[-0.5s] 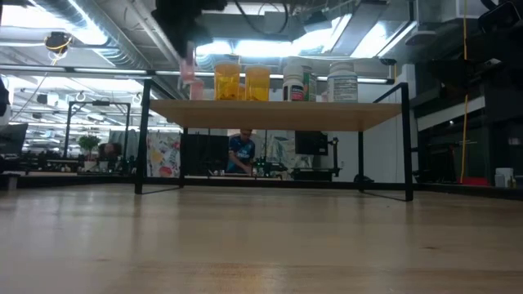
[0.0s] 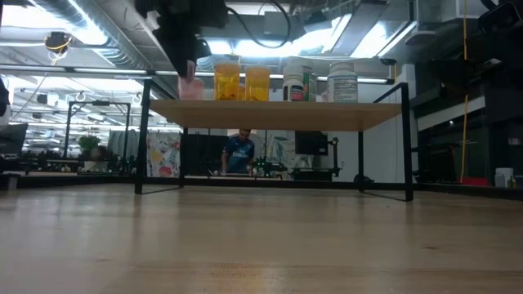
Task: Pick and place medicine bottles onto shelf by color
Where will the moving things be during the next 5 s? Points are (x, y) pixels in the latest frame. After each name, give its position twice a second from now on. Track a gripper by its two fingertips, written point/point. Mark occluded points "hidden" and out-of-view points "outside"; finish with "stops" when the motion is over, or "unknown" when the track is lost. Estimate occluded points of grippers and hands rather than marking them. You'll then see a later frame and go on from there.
robot's left gripper: (190, 81)/(185, 77) (190, 84)/(186, 80) (191, 85)/(186, 81) (193, 85)/(189, 80) (204, 83)/(201, 77) (210, 37)/(212, 27) (163, 19)/(160, 7) (162, 7)/outside (145, 37)/(134, 19) (141, 55)/(129, 39) (141, 62)/(129, 49)

